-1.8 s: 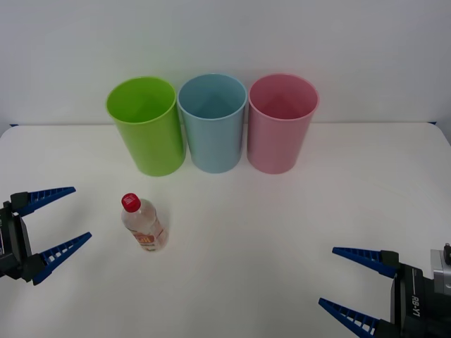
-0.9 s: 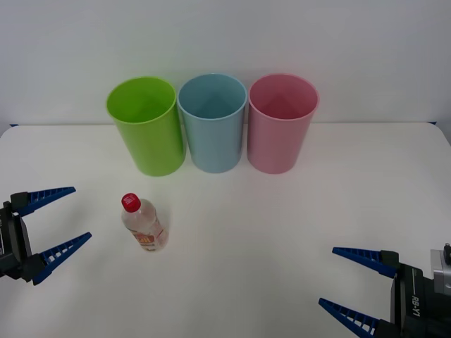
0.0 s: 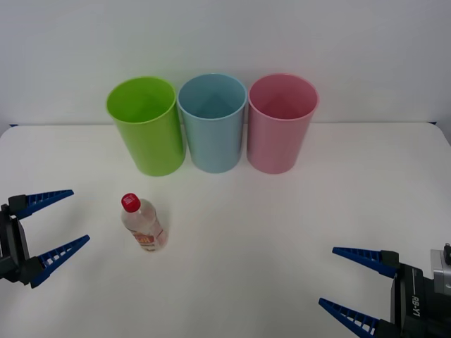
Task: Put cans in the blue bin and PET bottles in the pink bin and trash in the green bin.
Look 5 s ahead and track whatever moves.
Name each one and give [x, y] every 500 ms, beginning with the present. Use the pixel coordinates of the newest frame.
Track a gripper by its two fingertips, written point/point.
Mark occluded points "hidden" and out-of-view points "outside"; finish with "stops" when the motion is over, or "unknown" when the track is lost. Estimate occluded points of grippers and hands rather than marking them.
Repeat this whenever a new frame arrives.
clear PET bottle with red cap: [145, 224] [145, 224] [145, 224] [145, 224] [145, 224] [145, 224] [148, 219] [151, 215] [162, 200] [176, 174] [192, 138]
robot's left gripper: [87, 237]/[72, 194] [90, 249]/[76, 205] [106, 257]/[93, 215] [129, 249]/[114, 211] [150, 245]/[136, 208] [164, 240]/[149, 204] [168, 221]/[160, 204] [168, 212]/[163, 203] [171, 207]/[167, 198] [198, 171]/[192, 162] [205, 138]/[199, 129]

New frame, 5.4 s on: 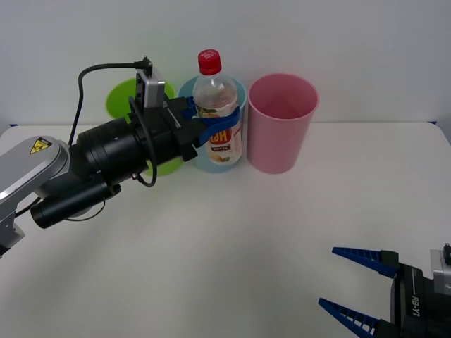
clear PET bottle with red cap: [218, 111] [240, 68] [260, 47] [273, 38] [280, 37] [287, 39] [287, 71] [285, 125] stops
robot's left gripper: [237, 106]/[229, 98] [262, 57]/[253, 50] [283, 35]/[273, 29] [291, 25]/[281, 19] [304, 25]/[294, 20] [308, 27]/[297, 22] [320, 33]/[285, 16] [325, 36]/[285, 15] [319, 33]/[282, 10] [282, 37]/[249, 11] [220, 64]/[195, 35]

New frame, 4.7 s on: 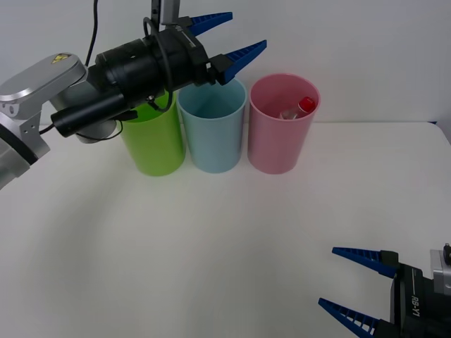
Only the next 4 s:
robot's left gripper: [263, 43]/[232, 16] [199, 79]/[177, 47] [160, 114]/[143, 81] [155, 149]/[137, 114] [156, 175]/[135, 139] [154, 196]/[134, 155] [159, 199]/[140, 160] [136, 203]/[117, 163] [122, 226]/[103, 185]

